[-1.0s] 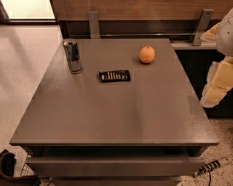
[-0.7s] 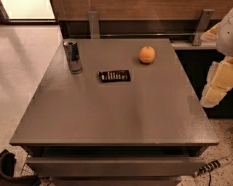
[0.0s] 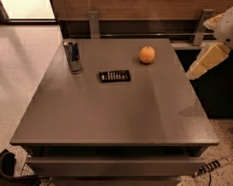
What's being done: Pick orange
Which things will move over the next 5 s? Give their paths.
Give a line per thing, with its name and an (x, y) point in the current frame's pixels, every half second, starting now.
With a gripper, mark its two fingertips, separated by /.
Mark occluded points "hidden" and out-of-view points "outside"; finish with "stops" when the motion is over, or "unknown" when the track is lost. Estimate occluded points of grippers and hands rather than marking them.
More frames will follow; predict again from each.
white gripper with yellow fingers: (189, 77)/(204, 24) (178, 65)/(201, 24) (166, 57)/(194, 23) (162, 58)/(188, 25) (152, 60)/(174, 32) (146, 61)/(165, 37) (140, 63)/(157, 42) (136, 63)/(149, 47) (136, 59)/(144, 49) (135, 58)/(143, 49) (134, 57)/(142, 48)

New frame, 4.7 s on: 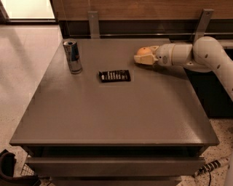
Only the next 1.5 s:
orange: (145, 55) (143, 54) (141, 48) (141, 43)
white gripper with yellow fingers: (135, 58)/(143, 49) (133, 56)/(141, 48) (132, 51)/(140, 42) (131, 46)/(139, 37)

